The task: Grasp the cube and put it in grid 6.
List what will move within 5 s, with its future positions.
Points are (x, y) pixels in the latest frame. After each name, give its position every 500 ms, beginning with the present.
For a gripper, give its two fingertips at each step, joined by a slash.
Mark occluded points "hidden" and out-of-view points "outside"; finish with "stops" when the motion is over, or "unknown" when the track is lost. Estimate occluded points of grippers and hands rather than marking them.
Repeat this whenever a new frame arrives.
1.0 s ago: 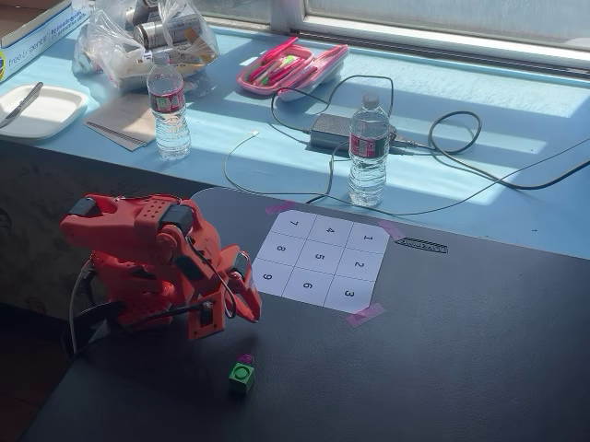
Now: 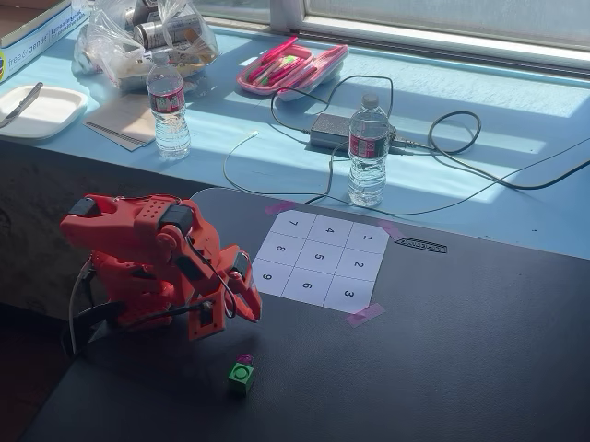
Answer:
green cube: (242, 378) (242, 378) (242, 378) (242, 378) (242, 378) (242, 378) (247, 369) (257, 353) (266, 337) hidden hidden
gripper: (253, 322)/(254, 322) (253, 322)/(254, 322) (245, 325)/(249, 325) (236, 337)/(251, 343) (232, 355)/(254, 371) (228, 361)/(254, 383) (226, 371)/(247, 391) (224, 374)/(232, 381) (263, 338)/(273, 344) (286, 280)/(297, 283) (286, 274)/(297, 276)

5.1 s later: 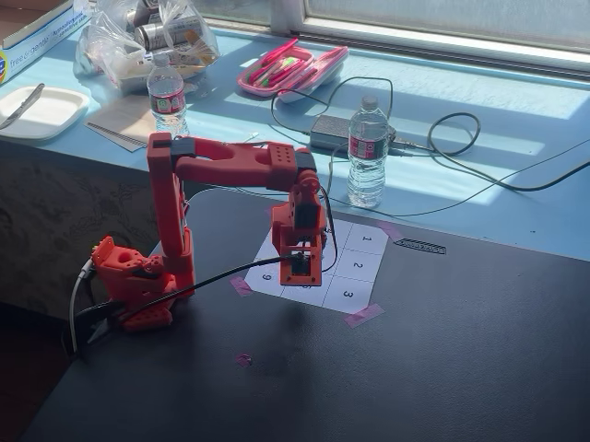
gripper: (291, 275)/(302, 277) (296, 286)/(307, 288) (290, 282)/(323, 286) (302, 263)/(304, 263) (284, 307)/(284, 307) (268, 332)/(268, 332) (257, 332)/(257, 332) (251, 332)/(251, 332) stops

